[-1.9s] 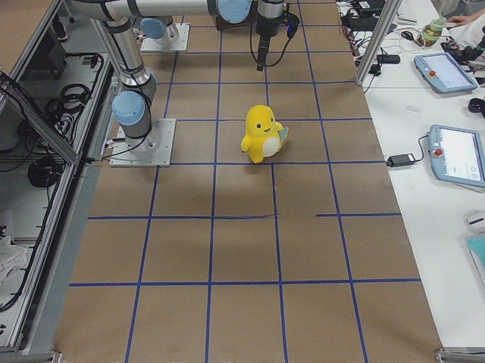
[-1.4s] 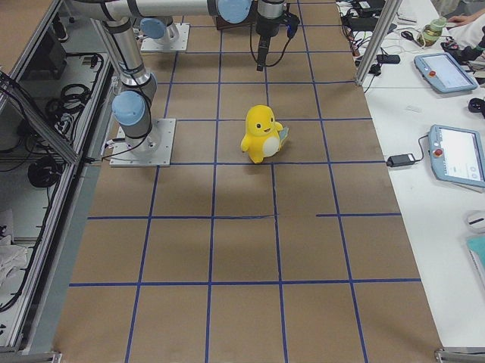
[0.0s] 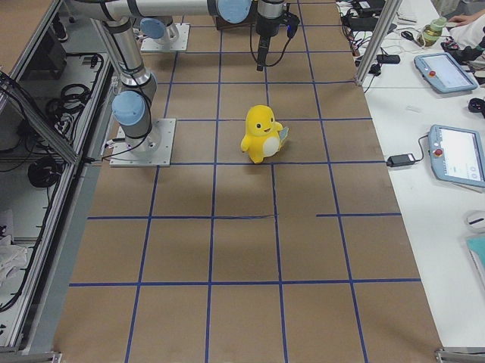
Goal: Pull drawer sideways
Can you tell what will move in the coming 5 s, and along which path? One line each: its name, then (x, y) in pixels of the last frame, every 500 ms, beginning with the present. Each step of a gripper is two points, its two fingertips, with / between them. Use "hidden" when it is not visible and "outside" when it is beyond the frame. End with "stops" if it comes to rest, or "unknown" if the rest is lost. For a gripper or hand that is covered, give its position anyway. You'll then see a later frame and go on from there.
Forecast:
robot's left gripper: outside outside outside/(257, 14) (252, 3)/(251, 20) outside/(247, 15) outside/(247, 13) outside/(247, 9) outside/(247, 3) stops

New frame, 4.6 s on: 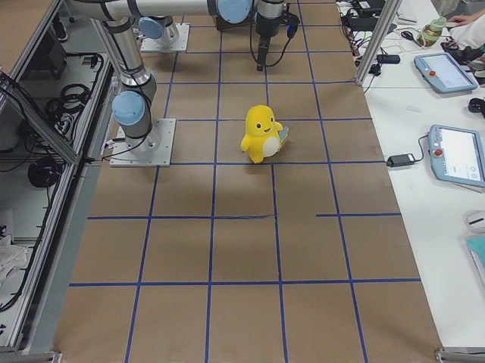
robot's left gripper: outside/(249, 1) outside/(249, 1) outside/(250, 2) outside/(251, 4) (253, 0)/(252, 4) (253, 1)/(252, 5) (254, 2)/(253, 6) (255, 3)/(254, 8) (256, 5)/(254, 9) (256, 6)/(255, 11) (257, 9)/(256, 13)

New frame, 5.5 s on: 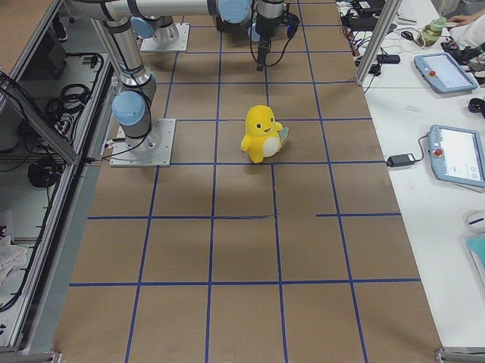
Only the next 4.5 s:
robot's left gripper: (258, 9)/(257, 14) outside/(257, 14) outside/(259, 10) outside outside outside outside outside stops

